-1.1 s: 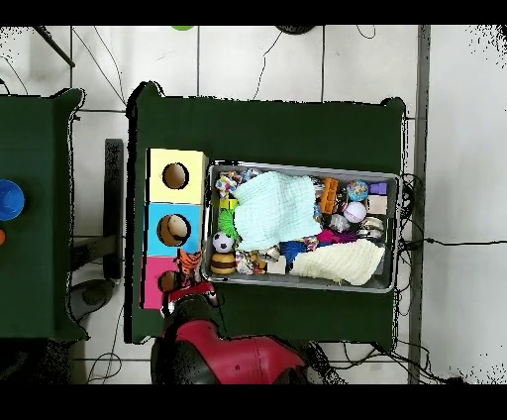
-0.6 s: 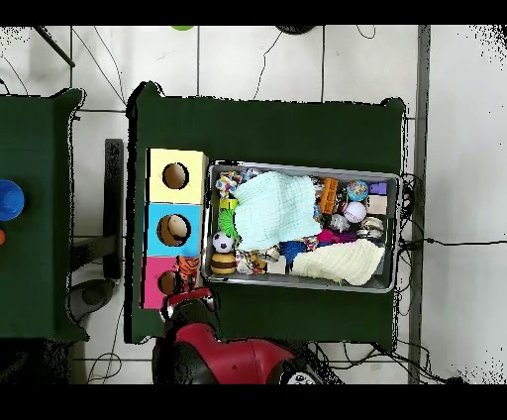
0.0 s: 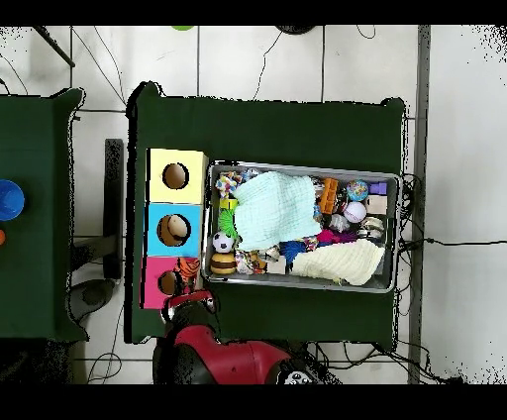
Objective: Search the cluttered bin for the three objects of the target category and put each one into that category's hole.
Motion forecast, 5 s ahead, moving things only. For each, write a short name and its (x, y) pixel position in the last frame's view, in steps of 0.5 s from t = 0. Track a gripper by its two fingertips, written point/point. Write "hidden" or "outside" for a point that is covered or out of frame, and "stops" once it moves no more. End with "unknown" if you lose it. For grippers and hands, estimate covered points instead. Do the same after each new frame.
orange tiger-striped cloth ball: (187, 269) (187, 269) (187, 270) (183, 283) (179, 293) (179, 293) (179, 293) (179, 291) (177, 288) (174, 285) (172, 282)
gripper: (189, 278)/(190, 278) (189, 278)/(190, 278) (188, 278)/(189, 278) (183, 291)/(184, 291) (178, 302)/(180, 302) (179, 301)/(180, 301) (178, 301)/(179, 301) (179, 300)/(180, 300) (177, 298)/(178, 298) (173, 295)/(174, 295) (168, 291)/(174, 291)

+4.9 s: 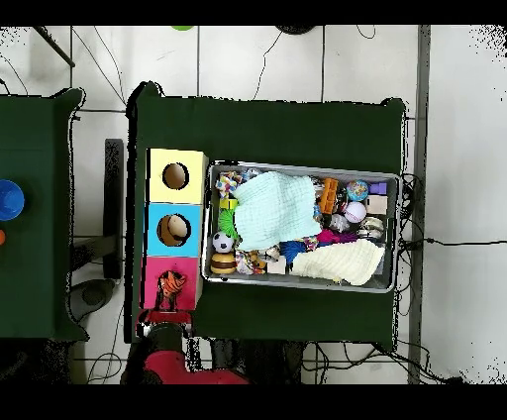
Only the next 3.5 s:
gripper: (170, 292)/(172, 292) (163, 283)/(180, 283) (166, 275)/(183, 276) (173, 266)/(191, 267) (176, 270)/(195, 271) (199, 261)/(218, 265) (218, 234)/(236, 239) (241, 202)/(257, 208)

